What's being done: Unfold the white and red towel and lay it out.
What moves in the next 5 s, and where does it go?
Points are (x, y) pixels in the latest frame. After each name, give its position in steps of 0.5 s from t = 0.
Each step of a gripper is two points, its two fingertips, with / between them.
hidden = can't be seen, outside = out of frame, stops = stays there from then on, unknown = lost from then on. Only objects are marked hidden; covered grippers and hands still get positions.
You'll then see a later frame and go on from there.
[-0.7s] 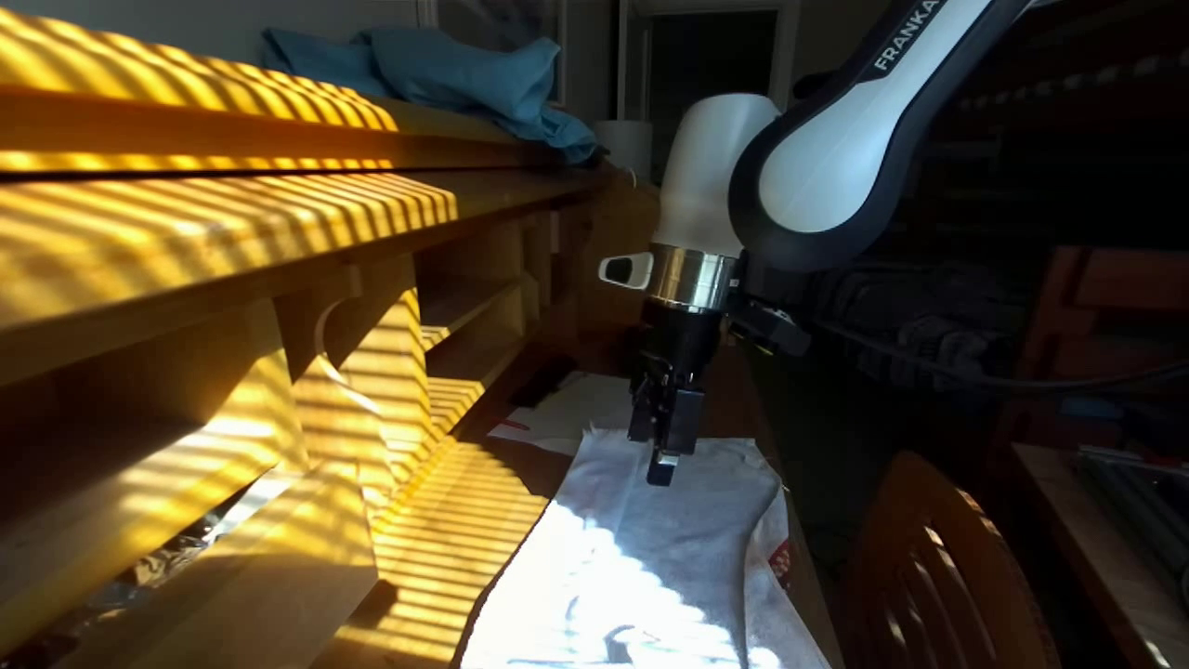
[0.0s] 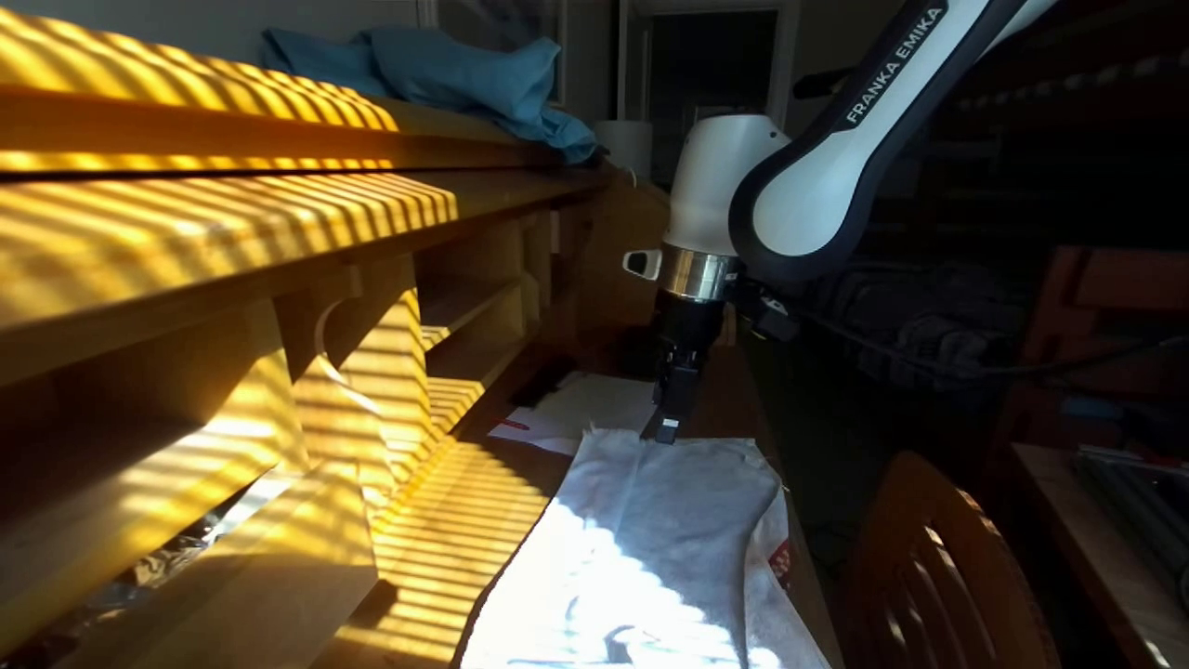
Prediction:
gripper: (661, 406)/(664, 440) (660, 405)/(664, 439) (642, 399)/(647, 430) (610, 403)/(620, 433) (601, 413)/(614, 442) (595, 425)/(606, 448) (597, 440)/(600, 447) (592, 426)/(592, 427) (571, 405)/(571, 405) (543, 402)/(543, 403) (561, 413)/(559, 430)

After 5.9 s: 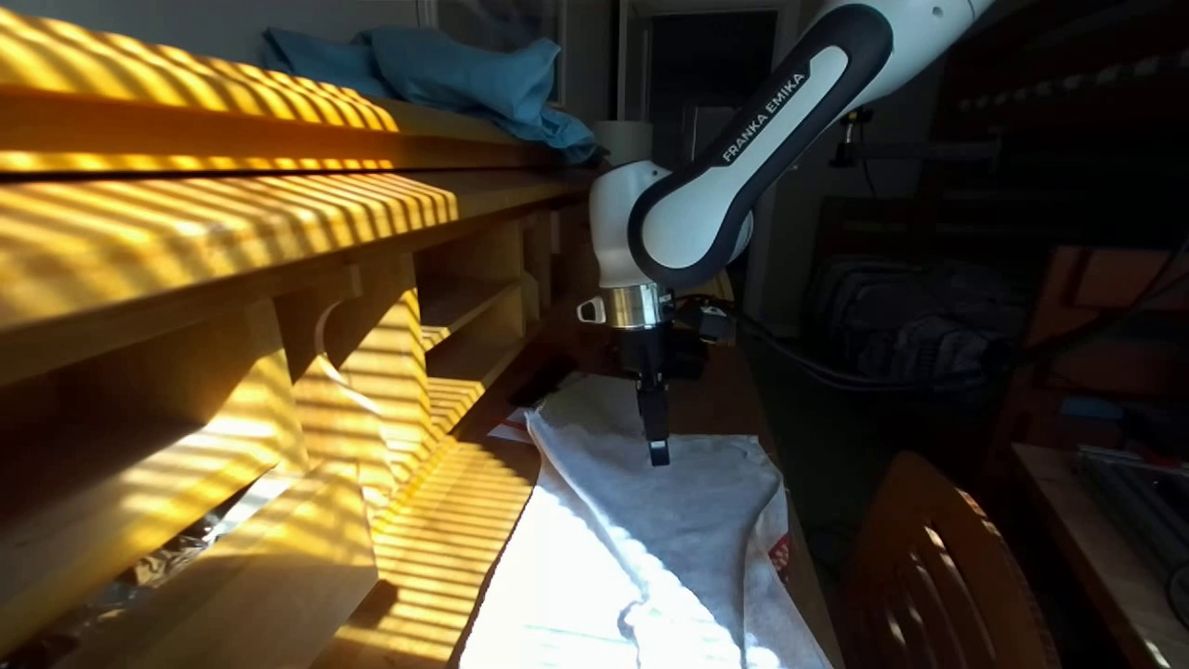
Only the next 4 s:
gripper: (658, 434)/(662, 462) (711, 471)/(714, 484) (725, 463)/(725, 464) (717, 449)/(717, 449) (723, 444)/(723, 445) (723, 438)/(723, 445) (686, 430)/(691, 453) (668, 410)/(680, 441) (665, 396)/(680, 426)

